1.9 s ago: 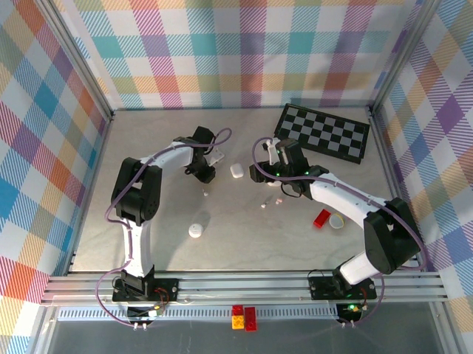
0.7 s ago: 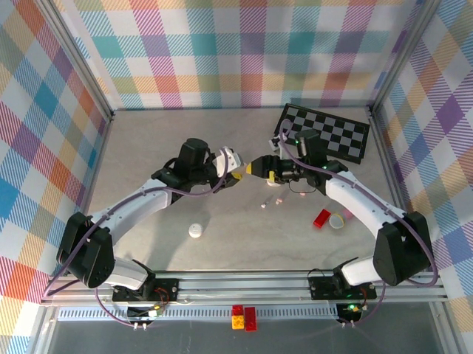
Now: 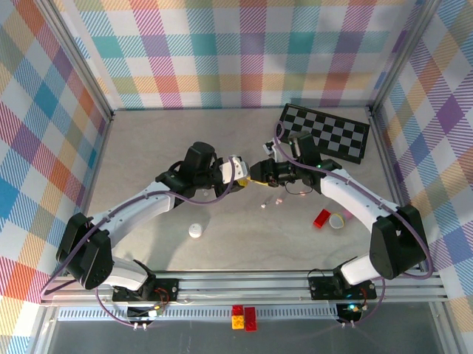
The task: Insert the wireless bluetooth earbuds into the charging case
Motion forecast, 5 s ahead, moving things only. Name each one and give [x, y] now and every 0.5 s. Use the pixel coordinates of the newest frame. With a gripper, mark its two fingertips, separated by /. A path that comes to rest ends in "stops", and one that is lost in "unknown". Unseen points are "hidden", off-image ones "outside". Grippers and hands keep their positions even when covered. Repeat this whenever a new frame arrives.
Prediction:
pink charging case: [247, 173] [248, 173] [260, 165] [264, 159] [265, 155] [265, 154] stops
robot's left gripper: [243, 173]/[246, 181] [242, 171]/[246, 186] [239, 158]/[252, 182] [250, 151]/[260, 174] [260, 150]/[266, 168] [263, 151]/[266, 167] [264, 153]/[266, 164] [264, 152]/[267, 164] stops
robot's right gripper: [246, 176]/[251, 179] [247, 177]/[250, 179] [265, 167]/[267, 169] [270, 160]/[269, 163] [271, 156]/[270, 159] stops

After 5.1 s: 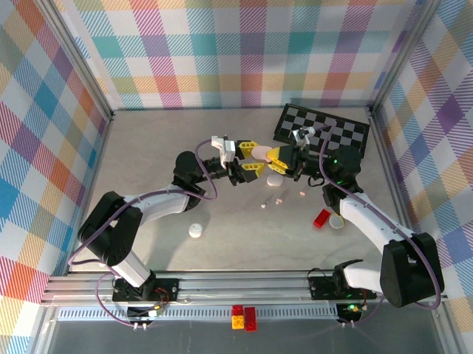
pink charging case: [262, 153] [262, 153] [262, 153] [262, 153] [262, 153] [262, 153] [262, 155] [259, 166] [257, 168] stops
robot's left gripper: [262, 149]/[265, 164] [262, 150]/[265, 165] [263, 151]/[265, 165] [263, 151]/[266, 165] [264, 150]/[266, 164] [264, 152]/[265, 162] [264, 153]/[265, 163] [259, 165]/[261, 174] [258, 169]/[259, 178] stops
robot's right gripper: [268, 155]/[267, 158] [268, 155]/[267, 158] [269, 154]/[267, 157] [269, 153]/[267, 157] [269, 154]/[267, 157] [268, 154]/[267, 158] [270, 153]/[268, 163] [278, 163]/[289, 158] [255, 173]/[269, 153] [254, 171]/[269, 153] [253, 156]/[271, 140]

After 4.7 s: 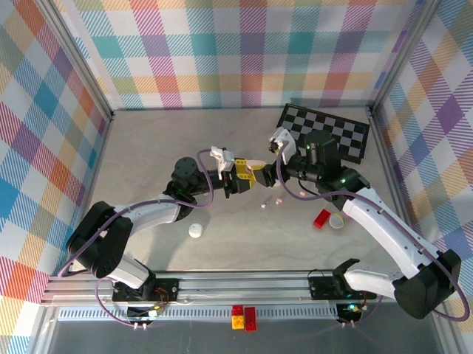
pink charging case: [256, 166] [255, 165] [252, 164] [248, 165] [243, 164] [236, 161] [236, 161] [230, 157] [225, 155] stops
robot's left gripper: [256, 168]/[258, 177] [255, 169]/[257, 178] [250, 167]/[253, 176] [246, 167]/[249, 176] [239, 166]/[242, 175] [236, 164]/[239, 173] [235, 164]/[238, 173] [231, 161]/[234, 169] [223, 158]/[227, 166] stops
robot's right gripper: [254, 167]/[269, 149] [253, 154]/[271, 138] [302, 150]/[320, 153] [295, 184]/[310, 193] [293, 181]/[309, 189] [290, 177]/[306, 184] [290, 188]/[306, 195] [292, 189]/[310, 192] [297, 193]/[310, 191] [301, 194]/[307, 192] [301, 195]/[308, 194]

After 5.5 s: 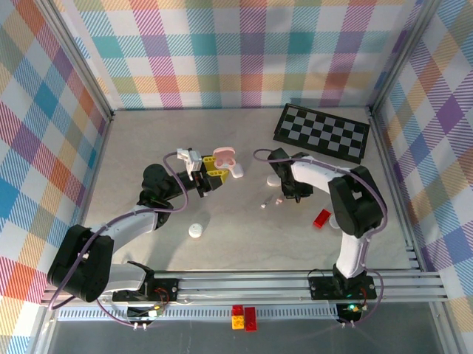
pink charging case: [225, 158] [229, 159] [233, 159] [240, 163] [246, 165] [247, 164] [247, 163] [242, 159] stops
pink earbud: hidden hidden hidden hidden [251, 169] [250, 169] [250, 168] [247, 163] stops
robot's left gripper: [223, 162]/[227, 170] [224, 162]/[228, 171] [232, 163]/[235, 172] [243, 167]/[246, 176] [245, 168]/[248, 177] [246, 167]/[249, 177] [246, 167]/[249, 176] [240, 161]/[244, 170] [236, 159]/[240, 169] stops
robot's right gripper: [300, 194]/[304, 193] [280, 183]/[285, 183] [269, 175]/[273, 175] [257, 167]/[260, 166] [253, 168]/[256, 167] [252, 168]/[255, 167] [251, 168]/[256, 167] [265, 179]/[273, 175] [278, 190]/[287, 194] [271, 196]/[280, 202] [272, 194]/[282, 201]

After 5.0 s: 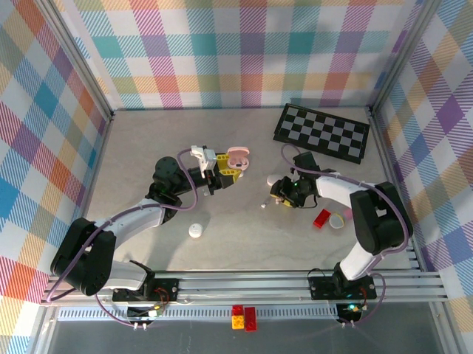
pink charging case: [238, 158] [235, 159] [219, 153] [206, 148] [206, 148] [208, 150] [214, 153] [223, 155] [238, 156] [247, 156] [248, 157]
pink earbud: [243, 162] [240, 164] [225, 157] [212, 150] [212, 151] [213, 153] [220, 156] [229, 159] [241, 159] hidden hidden
pink earbud: [279, 201] [277, 198] hidden hidden hidden hidden hidden hidden hidden [245, 159] [244, 160]
robot's left gripper: [236, 161]/[240, 169] [233, 162]/[237, 171] [217, 158]/[222, 165] [204, 151]/[210, 158] [204, 152]/[210, 159] [205, 153]/[210, 160] [206, 154]/[211, 161] [222, 159]/[227, 167] [236, 158]/[241, 166] [244, 158]/[249, 167] [246, 158]/[250, 167]
robot's right gripper: [272, 194]/[282, 201] [270, 188]/[279, 193] [269, 198]/[281, 195] [273, 202]/[281, 197] [274, 200]/[279, 196] [276, 199]/[280, 197] [272, 195]/[277, 193] [262, 174]/[267, 173] [254, 165]/[258, 165] [247, 157]/[250, 158] [244, 158]/[247, 158]

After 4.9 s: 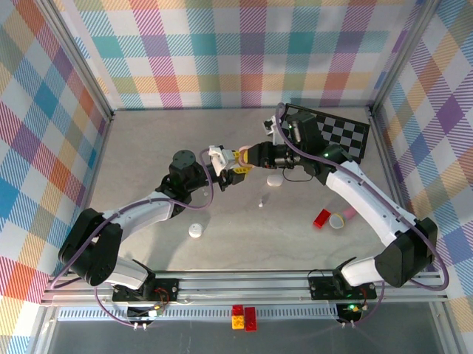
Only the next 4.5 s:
robot's right gripper: [244, 158]/[248, 158] [242, 157]/[246, 158] [242, 156]/[247, 157] [245, 153]/[252, 153] [243, 138]/[252, 138] [239, 143]/[248, 143] [257, 142]/[268, 145] [251, 148]/[256, 157] [247, 147]/[248, 152] [246, 151]/[247, 157]

